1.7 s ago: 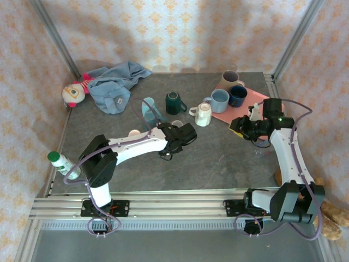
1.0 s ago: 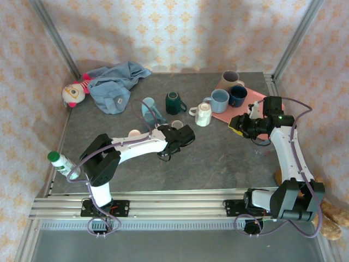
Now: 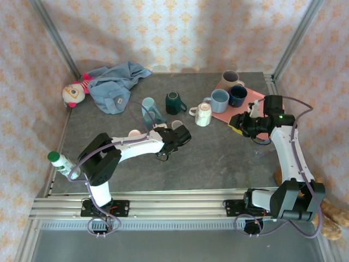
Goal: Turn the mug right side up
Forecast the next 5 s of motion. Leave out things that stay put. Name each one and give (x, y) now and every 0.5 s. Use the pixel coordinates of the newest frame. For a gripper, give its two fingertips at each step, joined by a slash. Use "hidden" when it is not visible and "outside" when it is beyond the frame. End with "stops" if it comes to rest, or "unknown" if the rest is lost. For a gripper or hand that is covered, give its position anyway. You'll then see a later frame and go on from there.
pink mug with lettering: hidden hidden hidden (168, 125) (163, 103) (161, 91) (163, 89) (165, 87) stops
robot's left gripper: (161, 146)/(164, 146) (162, 147)/(164, 146) (168, 140)/(170, 139) (168, 133)/(170, 131) (167, 113)/(168, 111) (167, 100)/(168, 98) (170, 98)/(171, 95) (171, 95)/(172, 93) stops
robot's right gripper: (229, 124)/(233, 128) (229, 124)/(233, 127) (224, 123)/(227, 127) (217, 121)/(220, 127) (213, 112)/(214, 118) (200, 101)/(201, 108) (189, 97)/(190, 107) (180, 95)/(180, 105) (179, 90)/(178, 98) (176, 90)/(175, 96) (175, 93)/(175, 95)

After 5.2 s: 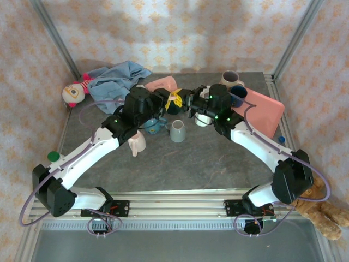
pink mug with lettering: (162, 87) (166, 87) (170, 96) (181, 98) (193, 97) (201, 95) (220, 92) (242, 96) (241, 108) (237, 108) (236, 108)
robot's left gripper: (169, 98)/(170, 93) (160, 104)/(163, 92) (142, 105)/(151, 96) (138, 103)/(150, 101) (137, 110)/(150, 112) (144, 111)/(157, 115) (148, 110)/(160, 116) (152, 111)/(163, 118) (151, 113)/(163, 119) stops
robot's right gripper: (174, 94)/(174, 95) (177, 92)/(177, 93) (180, 99)/(181, 100) (192, 102)/(193, 102) (203, 101)/(204, 101) (206, 101)/(207, 100) (232, 96)/(233, 95) (245, 101)/(247, 101) (244, 114)/(245, 114) (240, 112)/(241, 112) (239, 112)/(240, 112)

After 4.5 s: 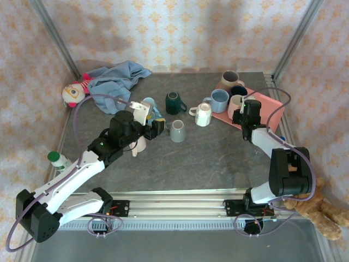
robot's left gripper: (152, 114)/(163, 120) (151, 114)/(163, 120) (150, 114)/(163, 119) (148, 113)/(161, 118) (147, 114)/(160, 119) (135, 117)/(150, 121) (118, 135)/(133, 135) (123, 142)/(135, 143) (127, 146)/(136, 146) (129, 145)/(136, 145) (131, 148)/(136, 149)
robot's right gripper: (240, 111)/(241, 112) (239, 112)/(240, 112) (238, 112)/(239, 112) (230, 114)/(236, 114) (235, 109)/(243, 111) (232, 112)/(240, 112) (221, 117)/(228, 119) (215, 119)/(222, 121) (212, 118)/(218, 121) (210, 116)/(216, 120) (208, 115)/(214, 119)

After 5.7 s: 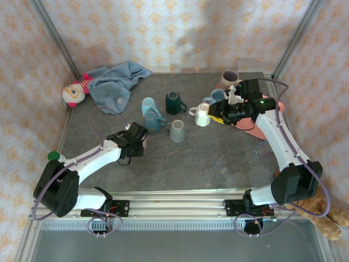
pale pink mug: (138, 141) (141, 134) (146, 120) (152, 104) (158, 90) (161, 77) (163, 72) (165, 66) (167, 61) (167, 59) (166, 56)
robot's left gripper: (133, 148)/(136, 149) (135, 143)/(137, 143) (136, 132)/(138, 132) (146, 115)/(148, 116) (155, 101)/(156, 102) (157, 89)/(159, 90) (162, 81)/(164, 82) (164, 75)/(165, 76) (164, 75)/(165, 75) (164, 71)/(166, 72) (164, 70)/(165, 70)
robot's right gripper: (207, 114)/(213, 118) (207, 114)/(212, 118) (203, 112)/(208, 115) (199, 102)/(203, 105) (196, 101)/(200, 104) (192, 104)/(194, 103) (184, 100)/(184, 97) (181, 92)/(181, 89) (177, 86)/(177, 84) (175, 83)/(175, 80) (176, 73)/(174, 71)

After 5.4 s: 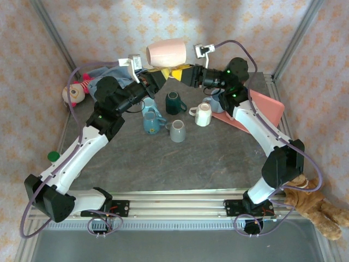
pale pink mug: (166, 55) (168, 57) (169, 60) (173, 62) (183, 66) (200, 71) (224, 77) (248, 83) (261, 88) (264, 91) hidden
robot's left gripper: (165, 68)/(167, 69) (166, 68)/(167, 68) (162, 73)/(169, 75) (154, 83)/(164, 86) (151, 93)/(163, 97) (151, 97)/(164, 104) (151, 98)/(164, 105) (157, 101)/(169, 109) (162, 100)/(173, 109) (165, 102)/(176, 111) (166, 104)/(176, 113)
robot's right gripper: (172, 74)/(171, 73) (172, 72)/(172, 72) (174, 77)/(174, 77) (182, 77)/(182, 77) (192, 79)/(193, 79) (204, 85)/(205, 85) (223, 89)/(225, 89) (252, 91)/(253, 91) (266, 99)/(268, 99) (263, 100)/(264, 100) (262, 102)/(263, 102)

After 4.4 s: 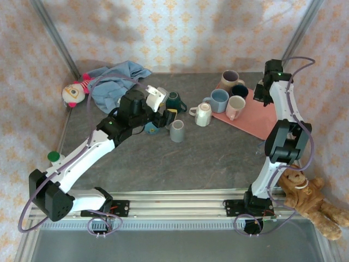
pale pink mug: (264, 91) hidden (258, 96) (257, 94) stops
robot's left gripper: (165, 102)/(176, 111) (166, 104)/(177, 113) (166, 105)/(176, 114) (166, 105)/(176, 114) (167, 104)/(177, 113) (164, 104)/(176, 111) (156, 109)/(168, 116) (157, 114)/(165, 126) (166, 115)/(168, 127) (169, 118)/(169, 129) (177, 125)/(177, 135)
robot's right gripper: (263, 100)/(264, 100) (262, 103)/(263, 103) (258, 104)/(259, 104) (257, 101)/(258, 101) (252, 99)/(258, 100) (256, 96)/(264, 98) (248, 107)/(256, 110) (222, 120)/(229, 119) (213, 123)/(220, 122) (213, 120)/(220, 120) (213, 120)/(220, 120)

